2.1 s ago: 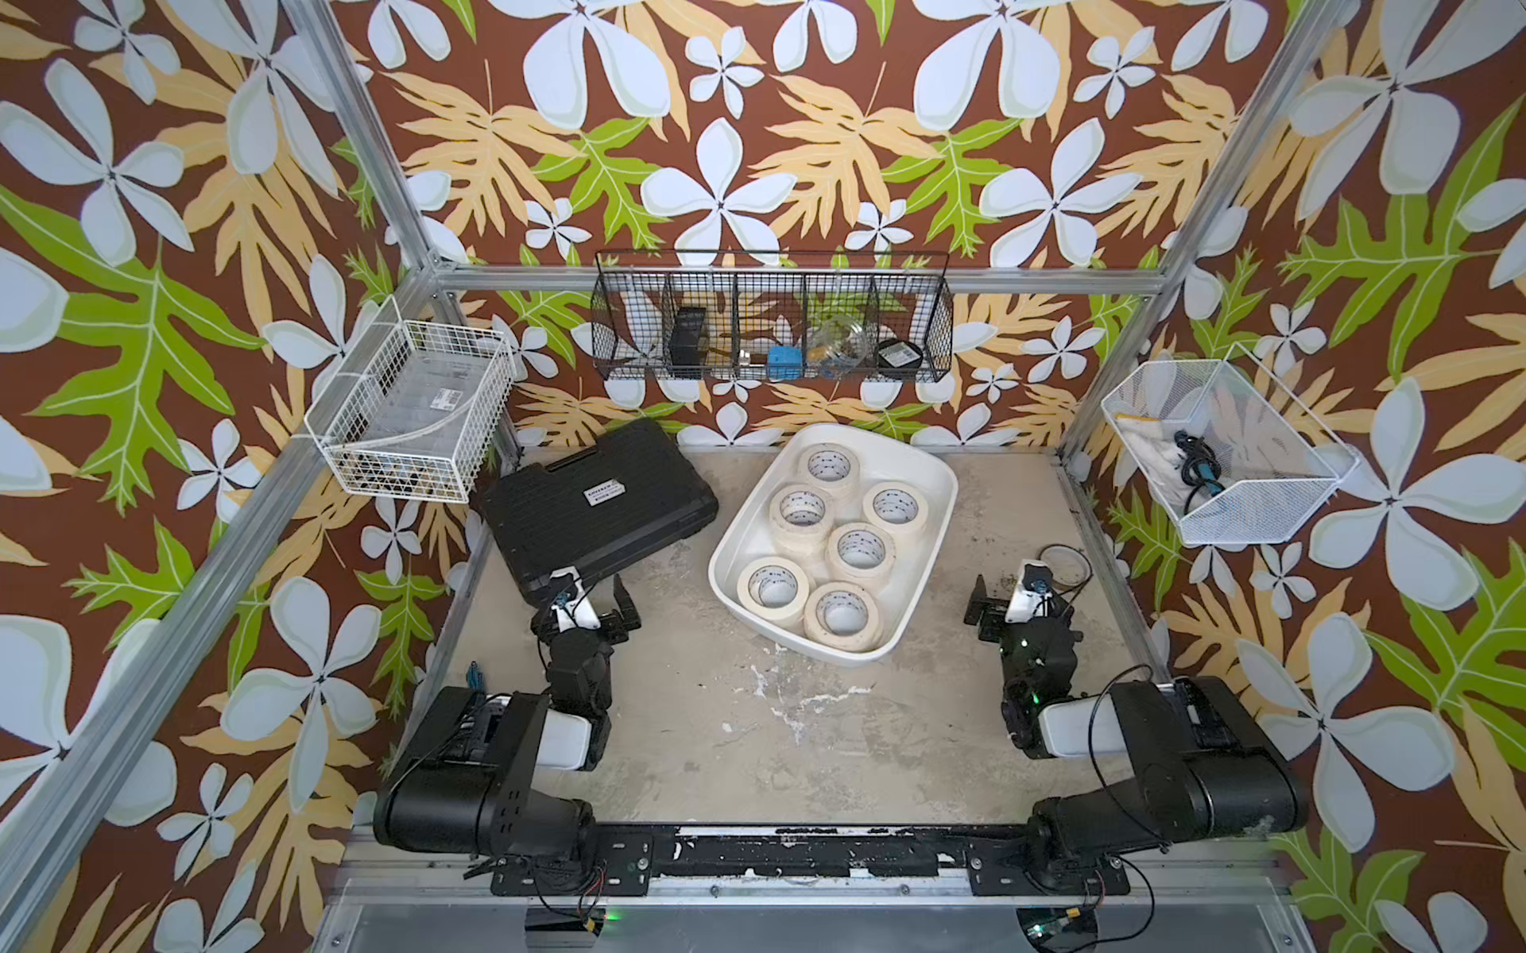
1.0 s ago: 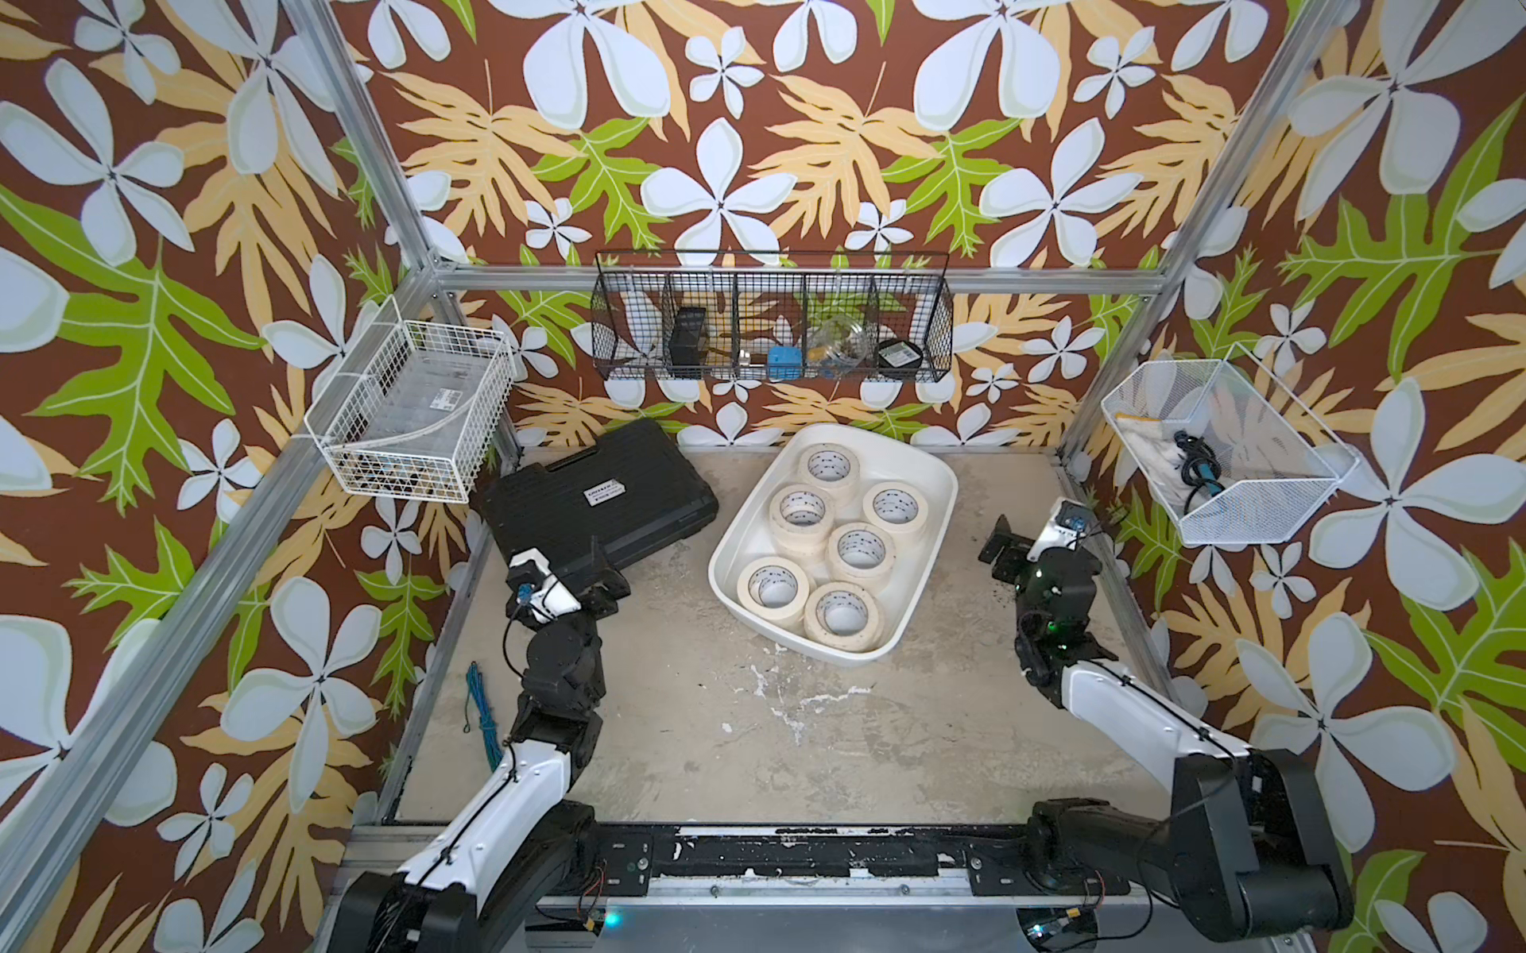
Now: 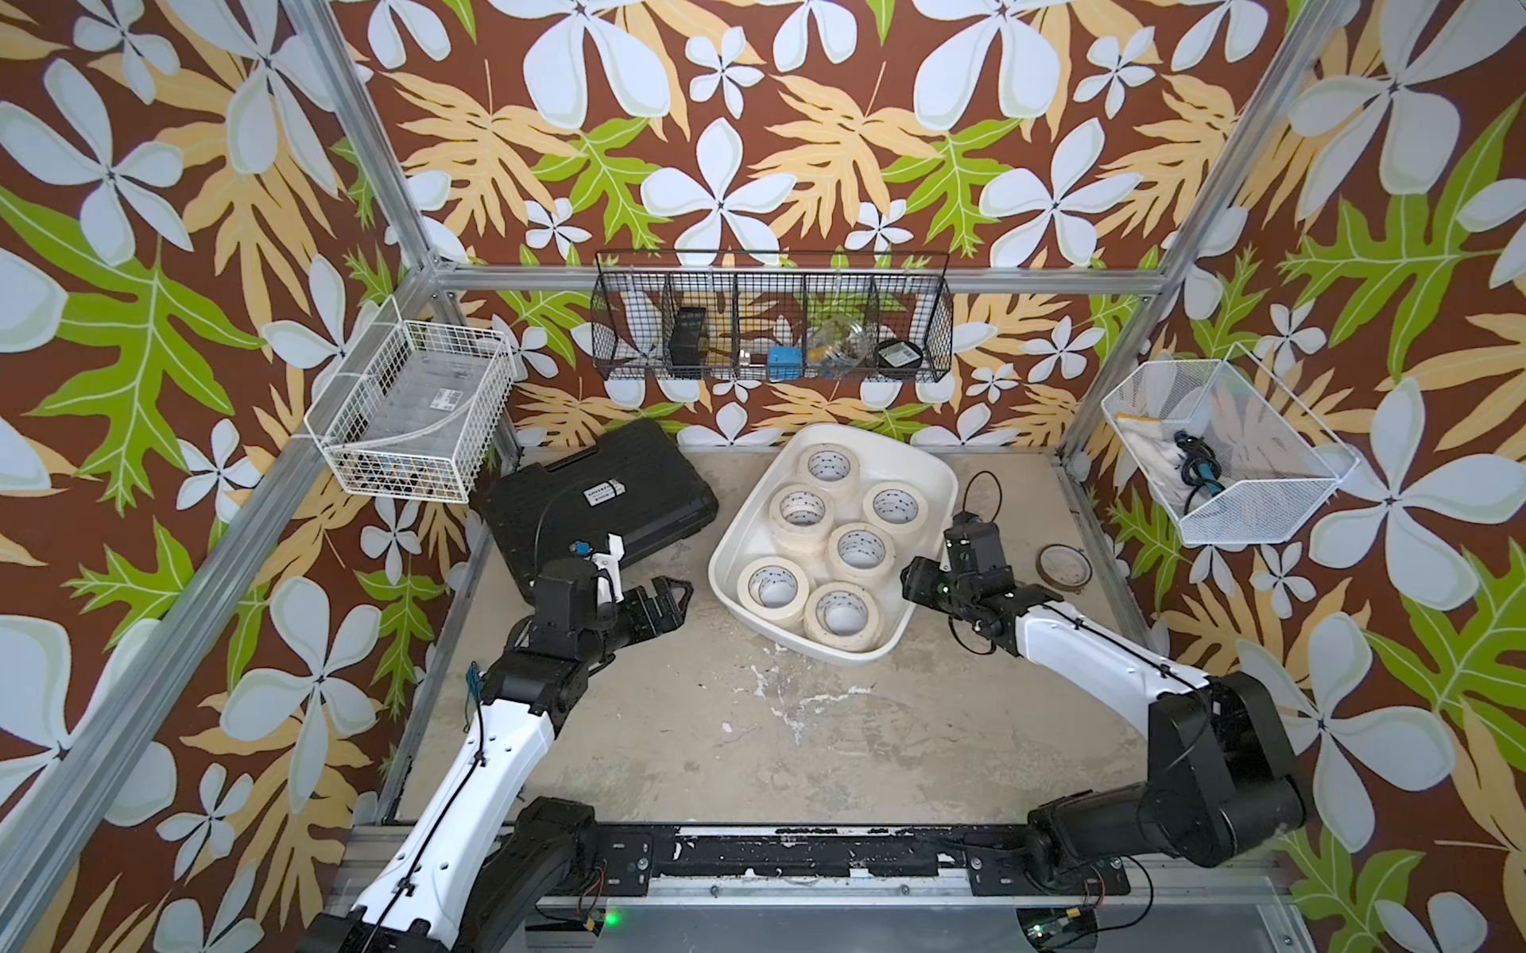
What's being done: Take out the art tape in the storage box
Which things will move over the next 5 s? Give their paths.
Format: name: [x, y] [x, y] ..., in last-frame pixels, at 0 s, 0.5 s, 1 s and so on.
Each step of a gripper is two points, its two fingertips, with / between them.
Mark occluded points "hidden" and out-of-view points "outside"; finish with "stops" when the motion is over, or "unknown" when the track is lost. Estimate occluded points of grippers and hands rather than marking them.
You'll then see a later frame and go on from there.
white plastic storage box: [835, 541] [832, 549] [832, 570] [830, 595] [820, 612] stops
cream masking tape roll: [801, 512] [798, 523] [794, 548] [786, 578] [768, 598] [765, 598] [763, 598] [763, 598] [762, 596] [761, 592] [759, 579]
cream masking tape roll: [858, 553] [860, 559] [864, 577] [862, 601] [846, 615] stops
cream masking tape roll: [842, 617] [849, 625] [864, 649] [873, 678] [868, 693] stops
cream masking tape roll: [772, 588] [777, 602] [787, 634] [792, 673] [787, 698] stops
cream masking tape roll: [827, 469] [819, 475] [808, 494] [793, 520] [765, 538] stops
cream masking tape roll: [894, 510] [889, 512] [885, 524] [875, 543] [851, 553] stops
cream masking tape roll: [799, 531] [796, 541] [794, 565] [787, 594] [770, 615] stops
left gripper: [665, 579]/[691, 586] [666, 580]/[694, 588] [684, 579]/[709, 590] [724, 579]/[739, 596] [763, 579]/[768, 603] [758, 582]/[763, 606] [755, 588]/[760, 610] [750, 594]/[758, 613] [742, 597]/[751, 613] [732, 597]/[741, 608] [729, 585]/[741, 597]
right gripper: [904, 586]/[916, 565] [908, 600]/[917, 584] [920, 619]/[927, 603] [926, 637]/[932, 623] [916, 641]/[920, 627] [906, 639]/[911, 618] [894, 620]/[901, 601] [869, 600]/[877, 581] [815, 598]/[823, 579] [777, 599]/[785, 585] [773, 588]/[780, 572]

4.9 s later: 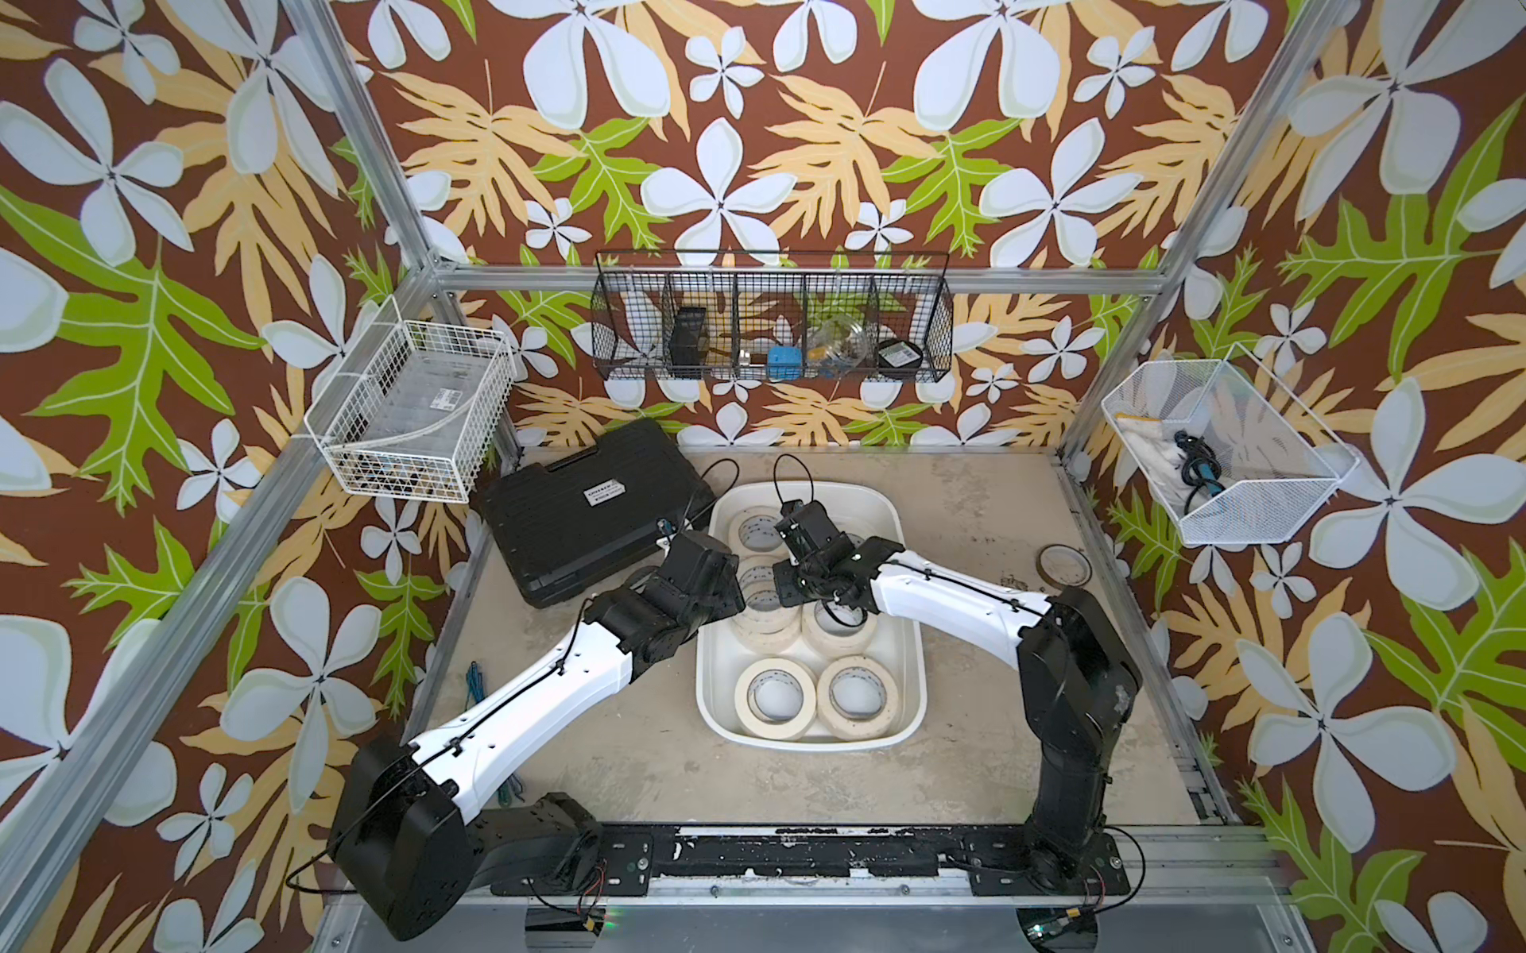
cream masking tape roll: [761, 586] [751, 553] [708, 566] [669, 583] [655, 601] stops
left gripper: [730, 591]/[741, 603] [725, 560]/[737, 572] [686, 572]/[701, 582] [649, 589]/[665, 598] [641, 608]/[657, 613] [648, 612]/[665, 615] [651, 608]/[672, 612] [641, 593]/[668, 598] [639, 584]/[663, 608] [639, 580]/[665, 608] [671, 569]/[692, 595]
right gripper: [777, 593]/[785, 579] [756, 565]/[761, 543] [751, 558]/[757, 535] [780, 567]/[786, 543] [829, 583]/[833, 559] [859, 601]/[864, 580] [866, 608]/[870, 586] [861, 610]/[866, 588] [854, 615]/[858, 593] [854, 615]/[860, 599] [848, 600]/[855, 586]

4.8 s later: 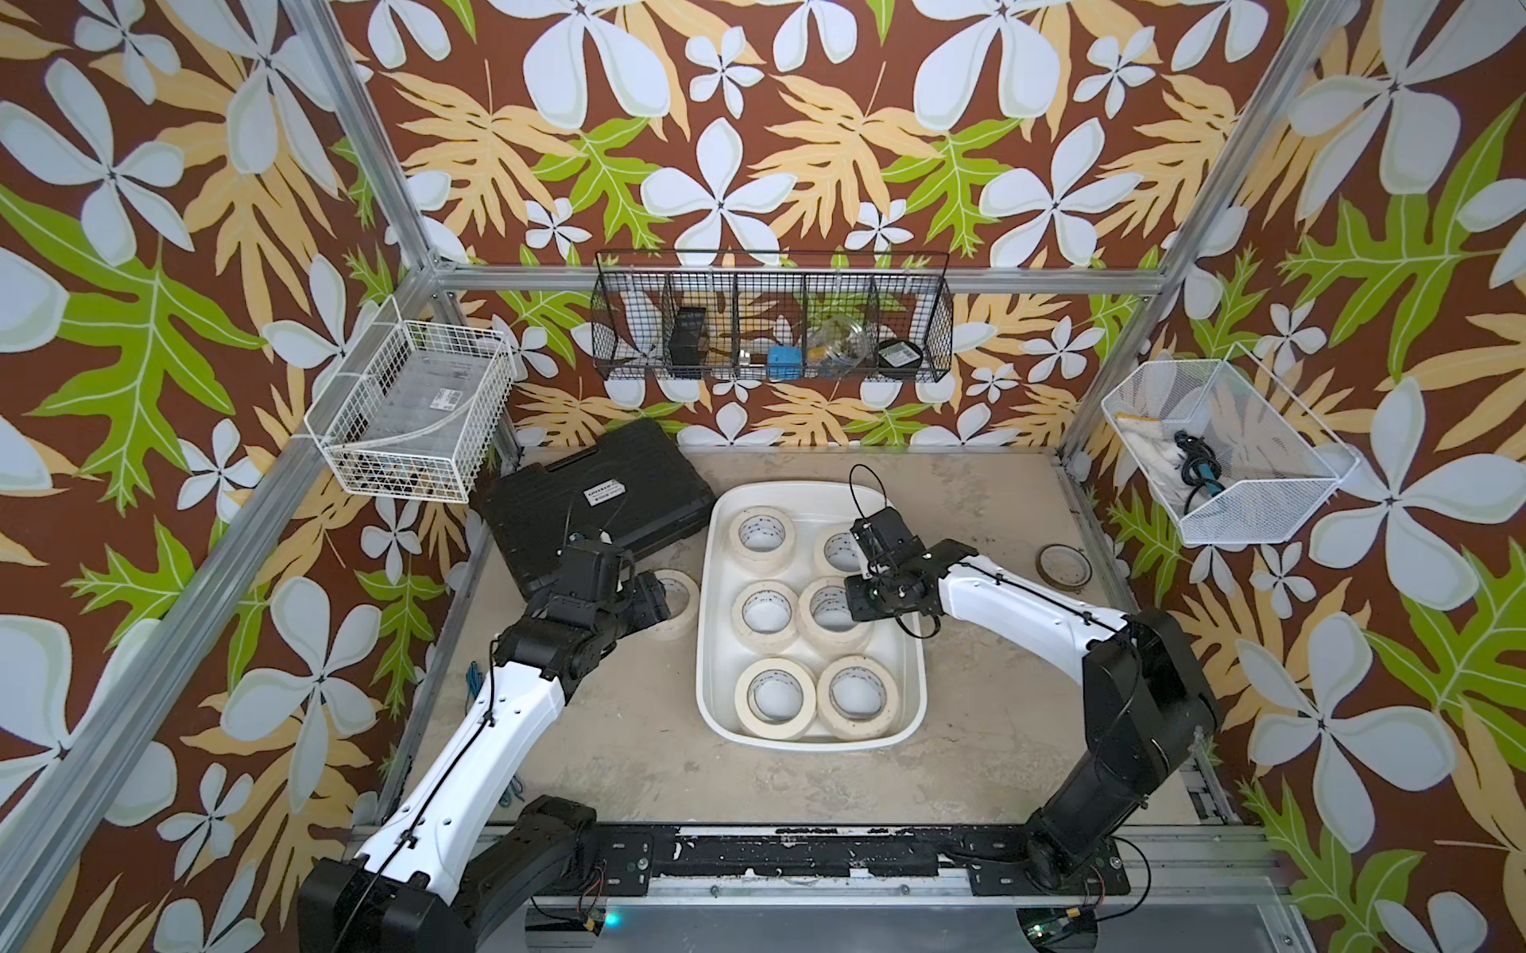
cream masking tape roll: [835, 610] [823, 586] [819, 595] [820, 606] [794, 596] [752, 580] [638, 605] [603, 628] stops
left gripper: [641, 577]/[668, 605] [715, 558]/[729, 580] [763, 572]/[771, 591] [781, 598]/[789, 612] [763, 598]/[773, 610] [727, 587]/[739, 599] [616, 613]/[631, 622] [581, 636]/[599, 640] [575, 639]/[595, 639] [575, 638]/[597, 638] [577, 626]/[605, 628]

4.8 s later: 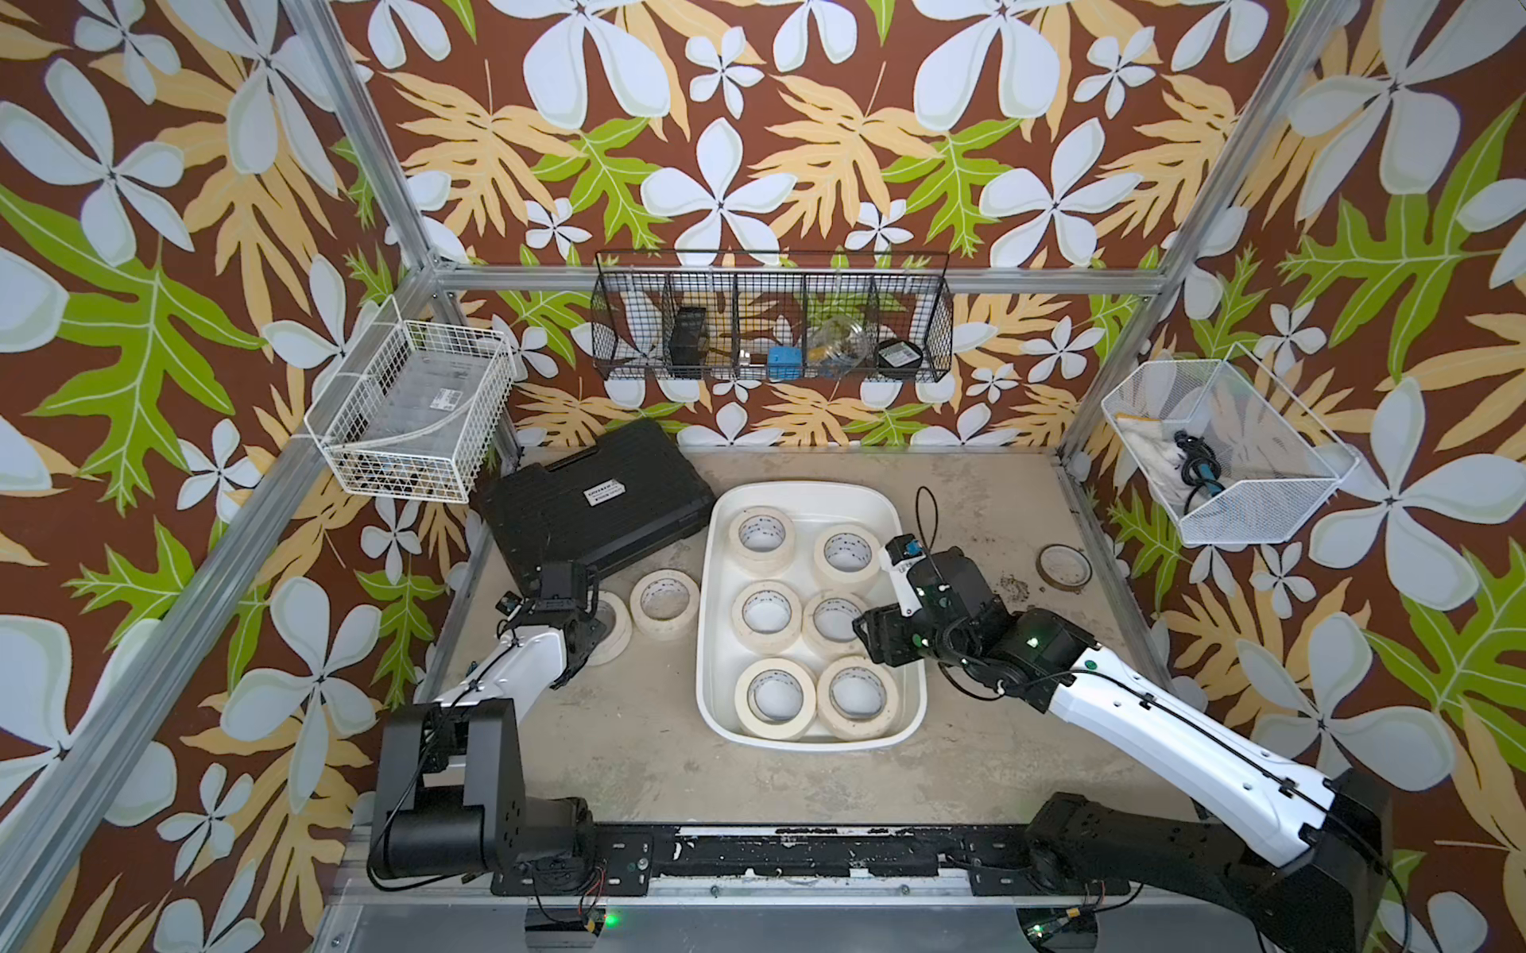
cream masking tape roll: [858, 696] [858, 696] [858, 696] [858, 696] [858, 696] [858, 692] [855, 682] [854, 655] stops
left gripper: [575, 634]/[603, 631] [579, 615]/[609, 623] [584, 595]/[614, 615] [595, 585]/[626, 608] [618, 588]/[646, 603] [625, 591]/[654, 605] [638, 590]/[666, 605] [704, 596]/[725, 613] [813, 631]/[822, 654] [832, 645]/[838, 664] [830, 650]/[837, 665]
right gripper: [854, 629]/[866, 612] [852, 630]/[863, 611] [850, 631]/[860, 610] [854, 648]/[859, 626] [868, 691]/[861, 665] [873, 695]/[866, 674] [875, 685]/[869, 668] [877, 660]/[873, 643] [877, 660]/[873, 643] [875, 662]/[871, 645] [870, 662]/[866, 634]

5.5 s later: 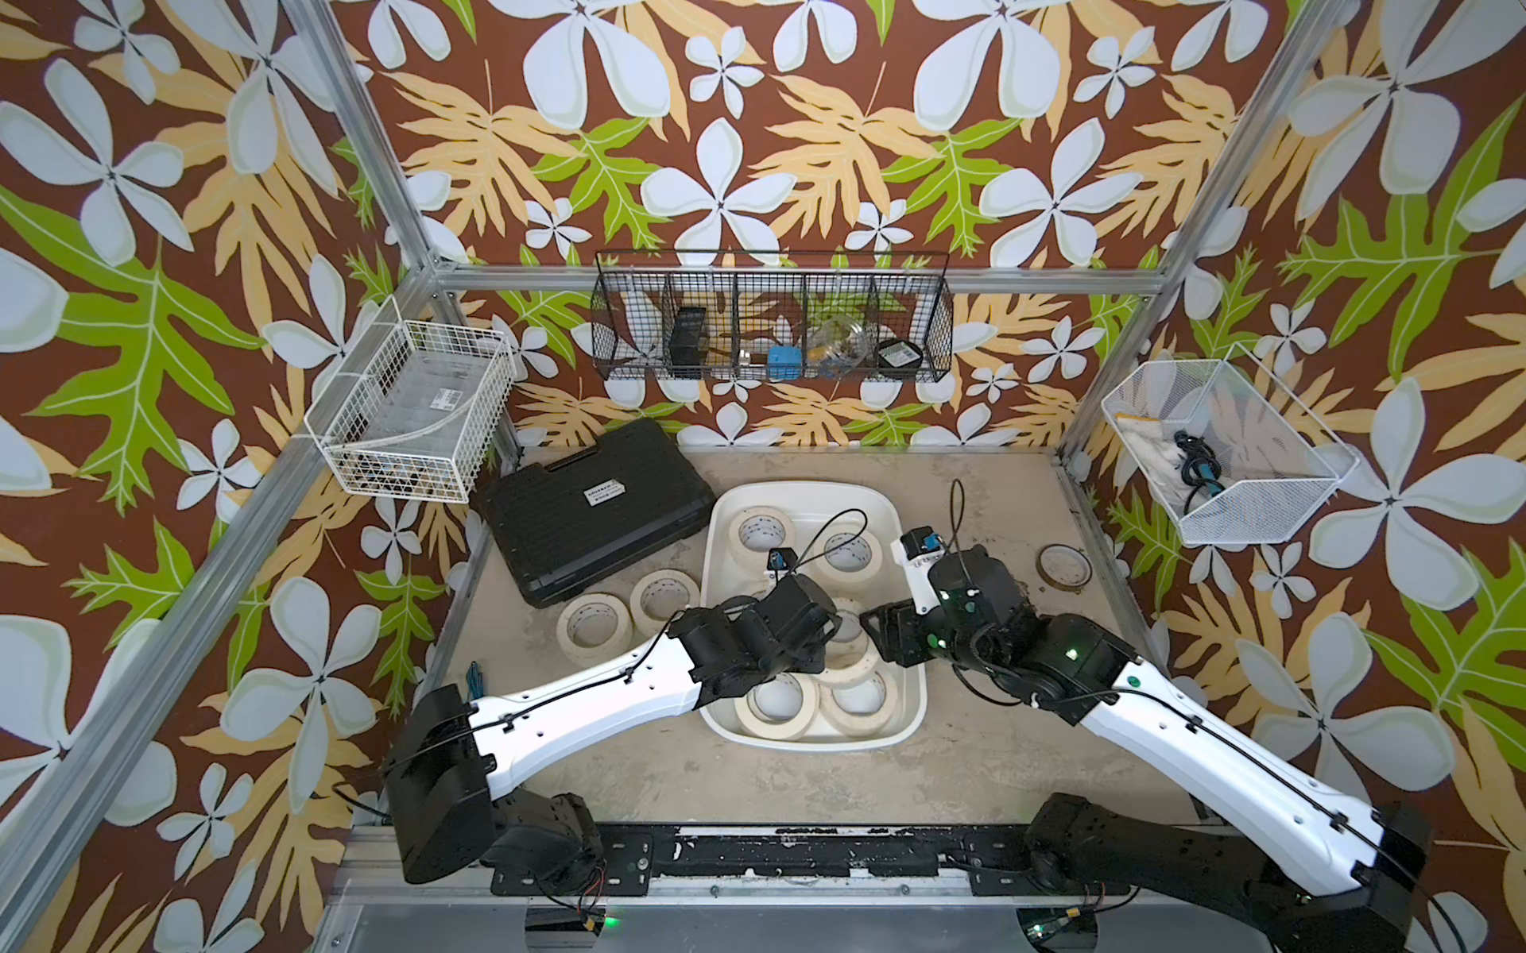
cream masking tape roll: [837, 641] [732, 603] [639, 655] [648, 672] [657, 682] [661, 667] stops
left gripper: [813, 646]/[823, 660] [711, 612]/[722, 627] [625, 667]/[641, 674] [634, 683]/[652, 689] [643, 692]/[662, 697] [649, 677]/[669, 680] [651, 664]/[677, 668] [650, 640]/[681, 650] [649, 624]/[675, 645] stops
right gripper: [866, 634]/[863, 612] [882, 627]/[877, 608] [880, 629]/[877, 610] [876, 633]/[873, 614] [872, 637]/[870, 618] [867, 639]/[867, 619] [862, 641]/[862, 619] [850, 649]/[849, 627] [827, 665]/[823, 644] [811, 683]/[806, 661] [801, 702]/[794, 678]

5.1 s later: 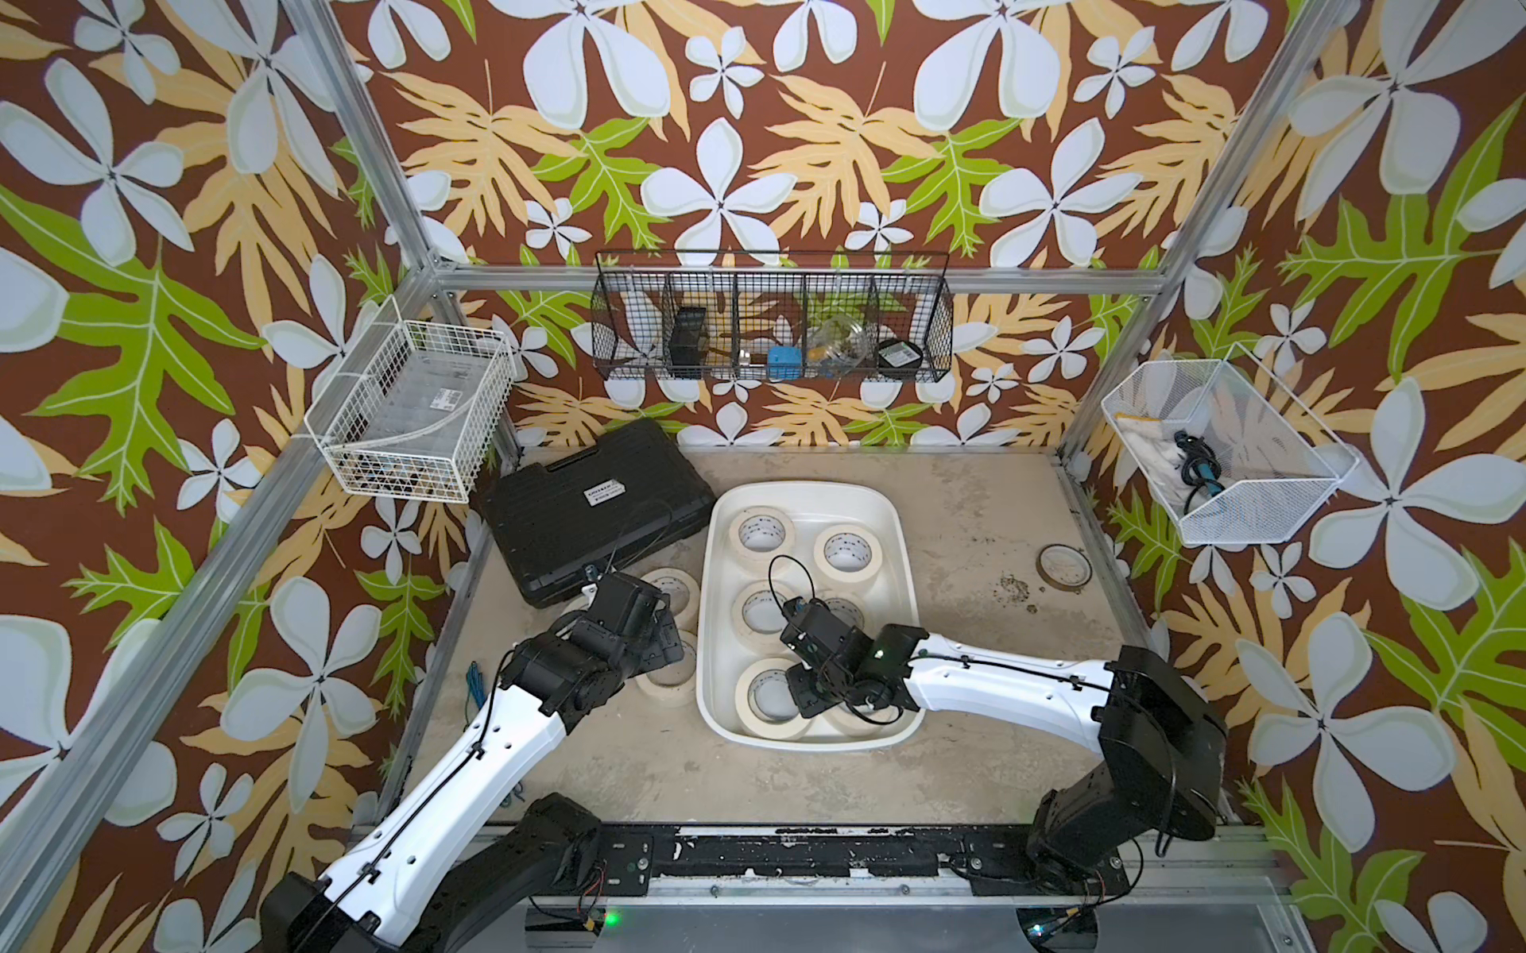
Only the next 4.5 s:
cream masking tape roll: [775, 698] [785, 686] [808, 653] [827, 650] [830, 650] [830, 650] [793, 641] [689, 631] [608, 657] [600, 695]
left gripper: [658, 627]/[682, 653] [658, 619]/[682, 648] [701, 603]/[711, 629] [789, 624]/[794, 650] [808, 650]/[818, 669] [808, 653]/[818, 667] [771, 649]/[781, 663] [675, 646]/[689, 658] [596, 670]/[612, 679] [585, 704]/[602, 712]
right gripper: [799, 705]/[792, 681] [808, 691]/[801, 674] [835, 655]/[827, 639] [851, 653]/[844, 636] [856, 658]/[851, 639] [858, 655]/[851, 629] [853, 640]/[850, 619] stops

